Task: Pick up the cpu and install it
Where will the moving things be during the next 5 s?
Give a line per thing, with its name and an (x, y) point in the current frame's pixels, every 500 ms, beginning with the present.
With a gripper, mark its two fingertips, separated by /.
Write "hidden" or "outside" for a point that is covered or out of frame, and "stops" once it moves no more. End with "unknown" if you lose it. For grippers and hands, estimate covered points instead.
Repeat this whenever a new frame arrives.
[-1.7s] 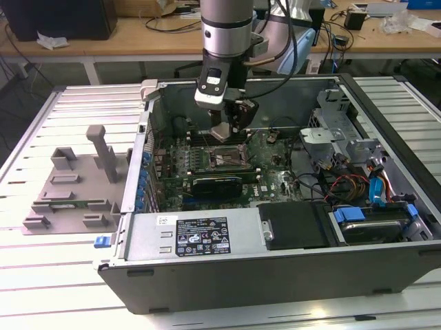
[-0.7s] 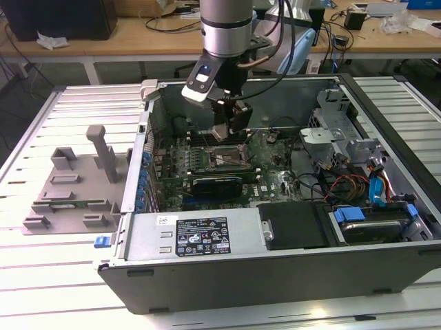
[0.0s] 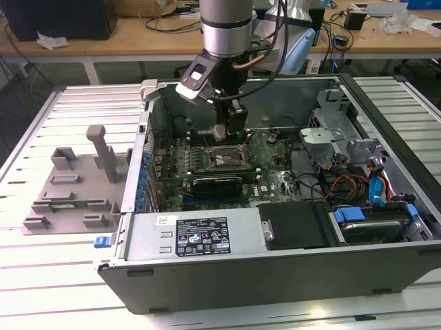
square silver CPU: (223, 132) (224, 132) (224, 134) (224, 136) (225, 138) (225, 139) (225, 140) (225, 144) (225, 148) stops
gripper: (230, 140)/(223, 126) (229, 141)/(224, 126) (230, 142)/(226, 128) (230, 146)/(226, 131) (229, 146)/(226, 132) (229, 147)/(226, 132) (229, 149)/(226, 135) (229, 154)/(226, 140) (229, 158)/(226, 144) stops

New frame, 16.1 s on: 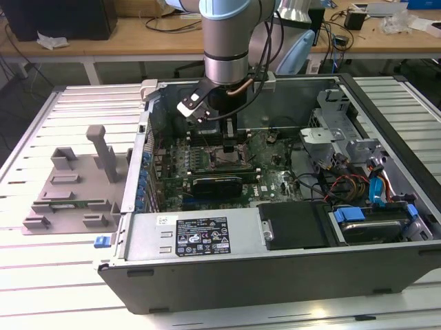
gripper: (228, 152)/(228, 151) (228, 152)/(228, 151) (228, 152)/(228, 152) (228, 154)/(228, 154) (228, 156)/(228, 156) (228, 157)/(228, 157) (228, 157)/(228, 156) (228, 153)/(228, 153) (228, 145)/(228, 145) (229, 139)/(229, 139) (229, 139)/(229, 139)

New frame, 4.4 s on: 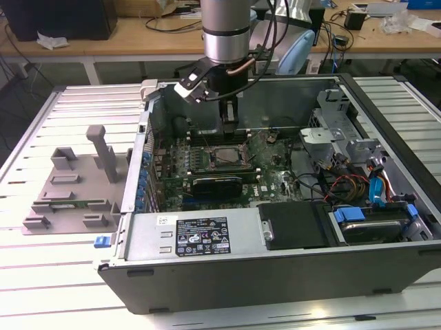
gripper: (229, 139)/(229, 139) (229, 139)/(229, 139) (229, 139)/(229, 139) (229, 139)/(229, 139) (229, 132)/(229, 132) (229, 131)/(229, 131) (235, 131)/(235, 130) (240, 130)/(240, 130) (248, 130)/(248, 130) (253, 130)/(253, 130) (258, 130)/(258, 130)

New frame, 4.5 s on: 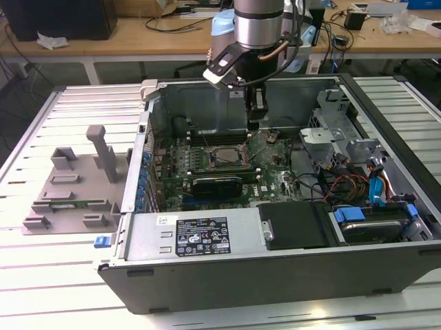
metal CPU socket retention plate: (256, 145) (256, 145) (256, 145) (256, 145) (256, 145) (256, 145) (256, 145) (256, 145) (256, 145) (254, 145) (246, 144)
gripper: (253, 130)/(253, 130) (258, 130)/(258, 130) (267, 130)/(267, 130) (271, 130)/(271, 130) (273, 131)/(273, 131) (274, 135)/(274, 135) (275, 140)/(275, 140) (275, 141)/(275, 141) (272, 141)/(272, 141) (268, 139)/(268, 138) (260, 139)/(260, 139)

